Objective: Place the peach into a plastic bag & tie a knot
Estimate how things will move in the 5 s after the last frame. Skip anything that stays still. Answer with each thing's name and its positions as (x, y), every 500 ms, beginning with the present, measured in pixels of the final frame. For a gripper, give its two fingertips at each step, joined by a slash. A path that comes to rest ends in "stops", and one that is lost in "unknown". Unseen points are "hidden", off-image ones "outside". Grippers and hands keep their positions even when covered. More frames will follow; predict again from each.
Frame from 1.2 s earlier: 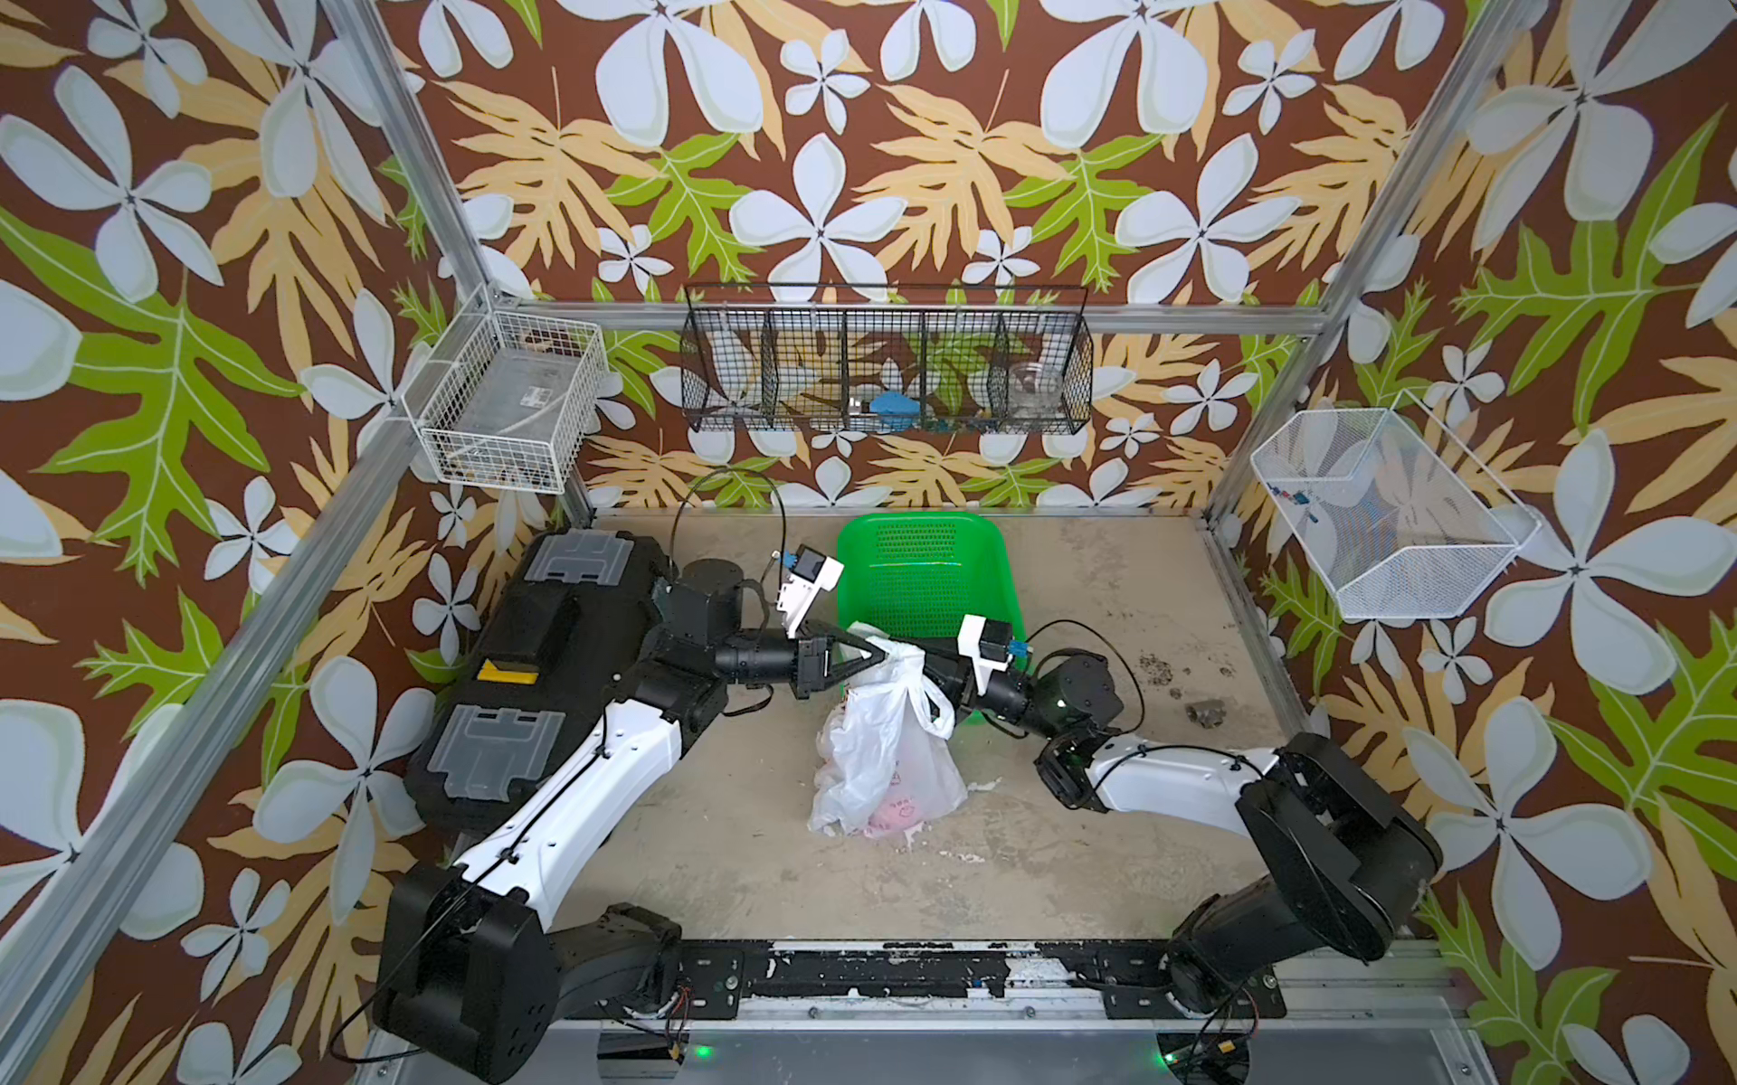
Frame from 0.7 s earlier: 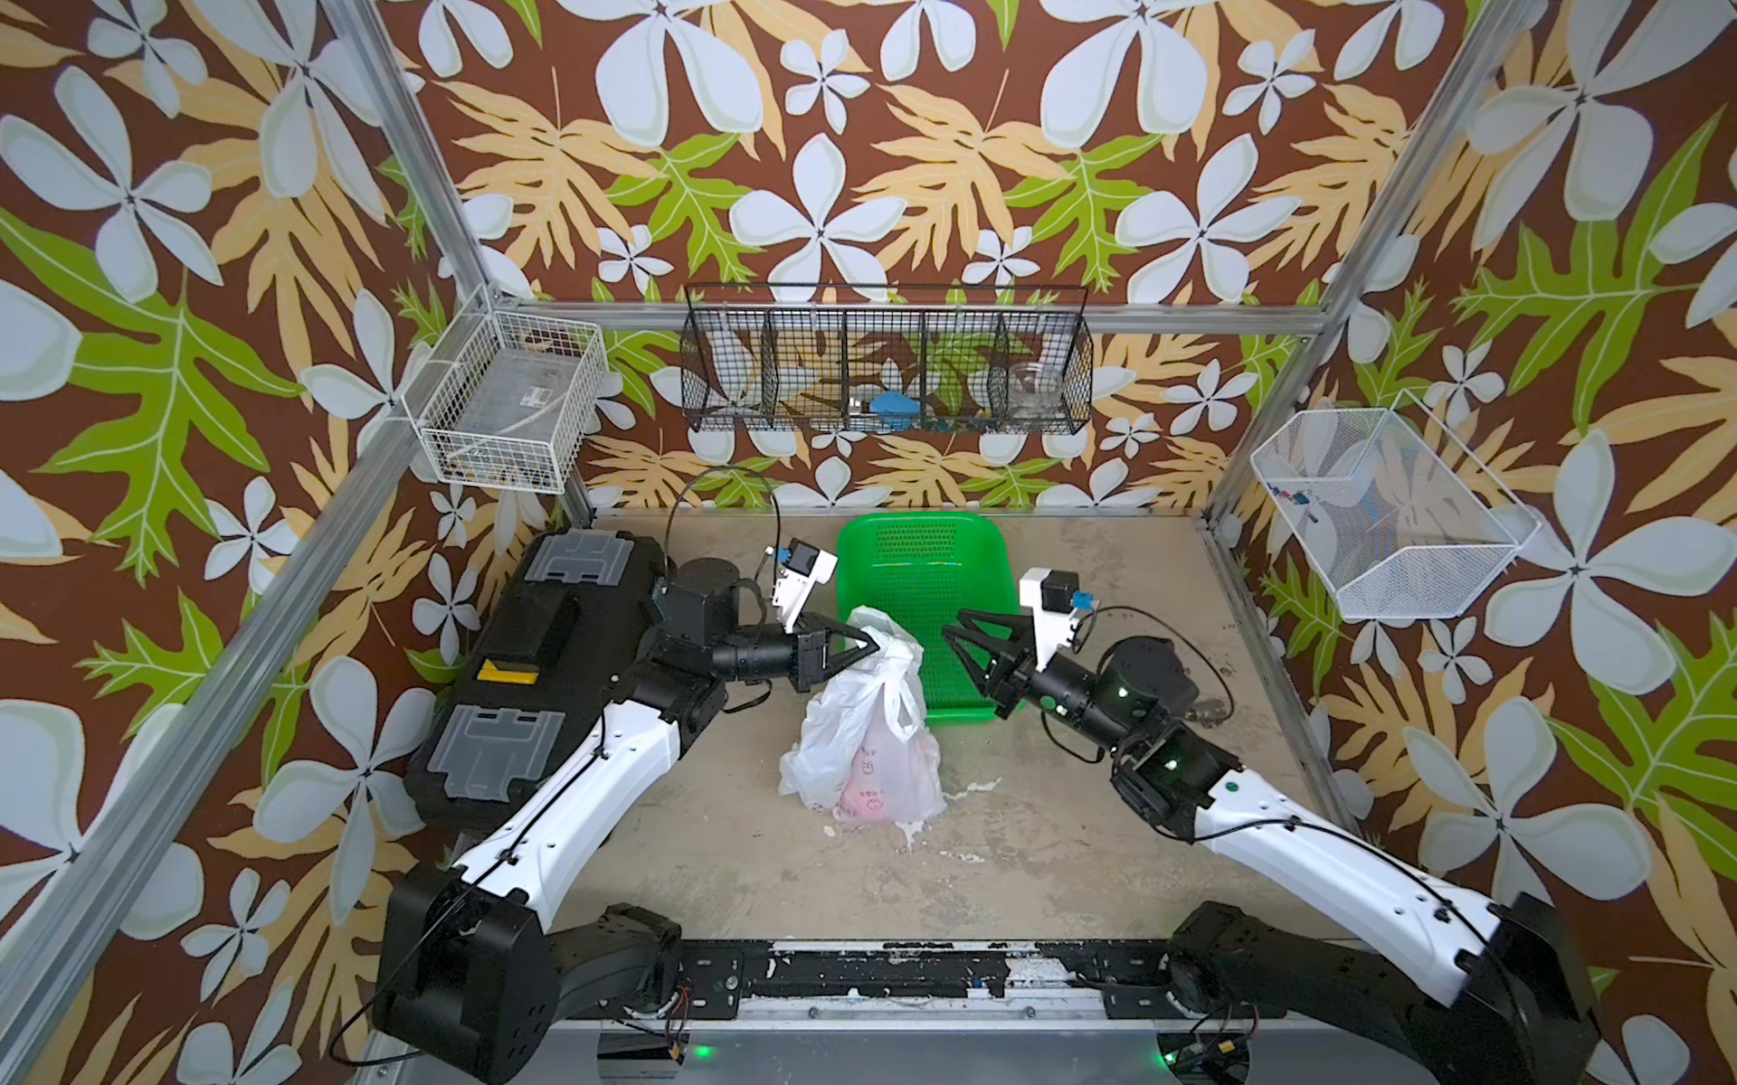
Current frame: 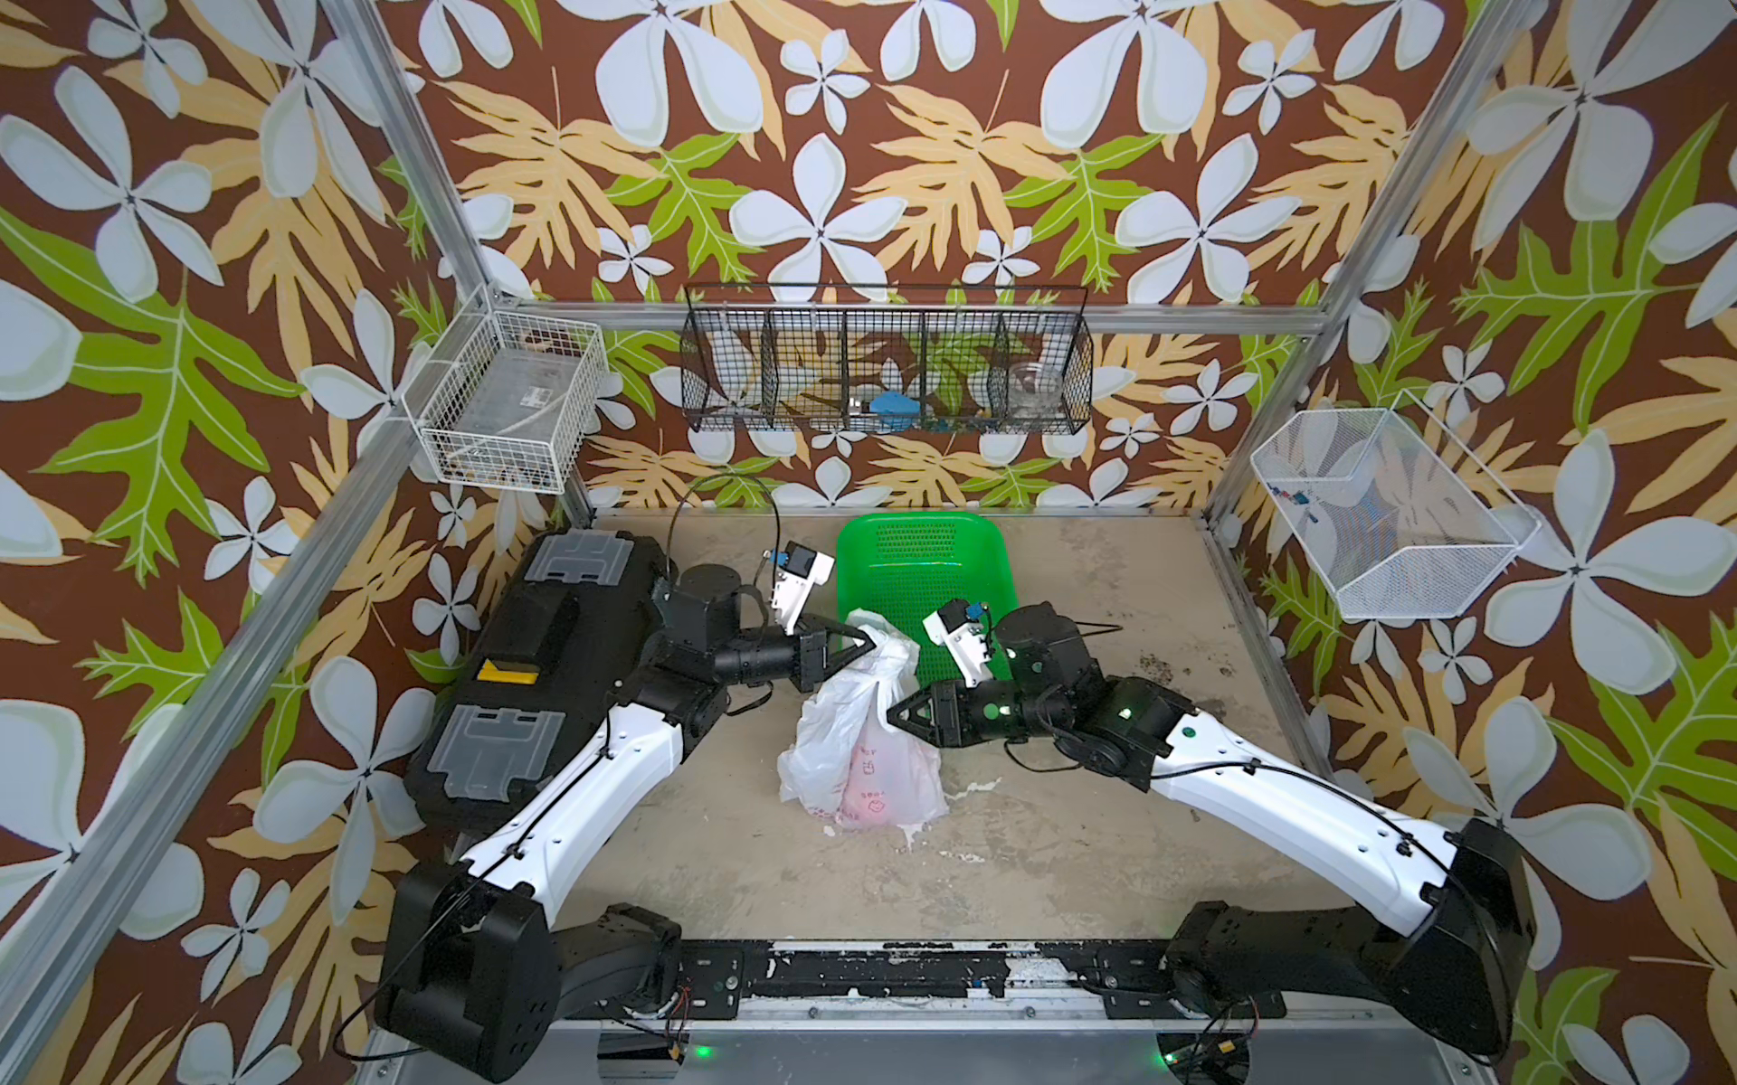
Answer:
white plastic bag with peach: (863, 738) (858, 736) (858, 736) (883, 742) (921, 741) (905, 748) (898, 781) stops
robot's left gripper: (875, 639)/(875, 640) (873, 641)/(874, 641) (837, 606)/(838, 606) (802, 645)/(803, 645) (776, 680)/(777, 680) (778, 671)/(785, 669) (716, 629)/(777, 620) (649, 636)/(717, 622) (634, 670)/(699, 653) (638, 674)/(705, 662) (655, 666)/(723, 659)
robot's right gripper: (888, 716)/(904, 714) (875, 711)/(883, 712) (929, 690)/(930, 690) (1021, 705)/(1022, 705) (1058, 704)/(1059, 704) (1038, 695)/(1047, 693) (1009, 659)/(1039, 659) (1103, 640)/(1160, 646) (1131, 653)/(1202, 669) stops

